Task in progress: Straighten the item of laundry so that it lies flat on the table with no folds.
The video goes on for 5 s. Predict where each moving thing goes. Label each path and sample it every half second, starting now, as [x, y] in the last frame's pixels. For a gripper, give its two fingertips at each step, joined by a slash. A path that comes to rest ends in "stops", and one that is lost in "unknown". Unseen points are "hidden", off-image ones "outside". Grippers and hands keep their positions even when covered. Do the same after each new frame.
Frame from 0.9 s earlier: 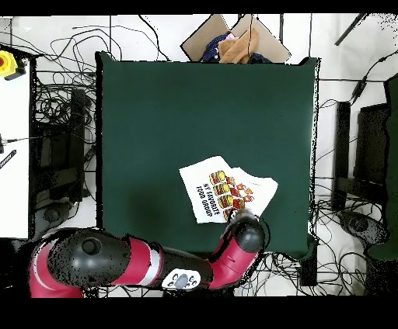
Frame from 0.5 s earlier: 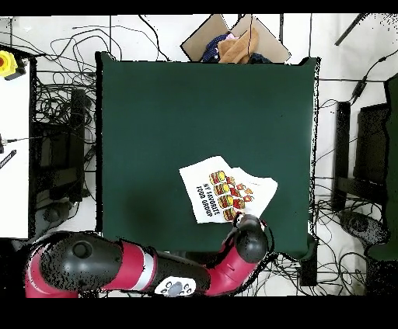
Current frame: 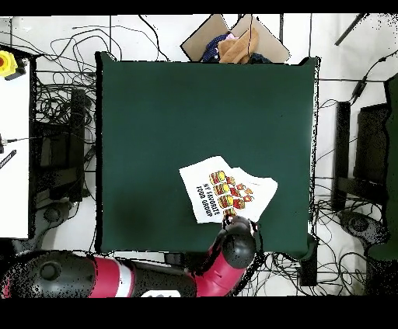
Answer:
gripper: [240, 216]/[251, 219] [223, 206]/[234, 208] [221, 193]/[232, 195] [218, 193]/[228, 194] [218, 193]/[228, 194] [218, 193]/[228, 196] [218, 194]/[226, 199] [216, 194]/[224, 201] [216, 193]/[223, 201] [216, 192]/[222, 200] [212, 190]/[217, 199]

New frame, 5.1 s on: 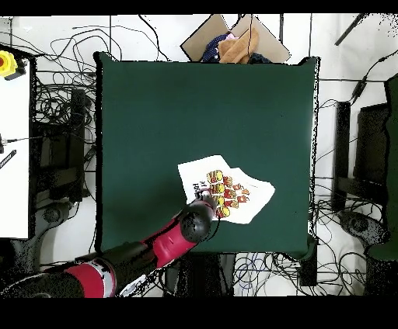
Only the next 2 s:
gripper: [212, 190]/[215, 200] [210, 189]/[214, 198] [203, 189]/[210, 197] [206, 187]/[212, 195] [217, 190]/[223, 198]

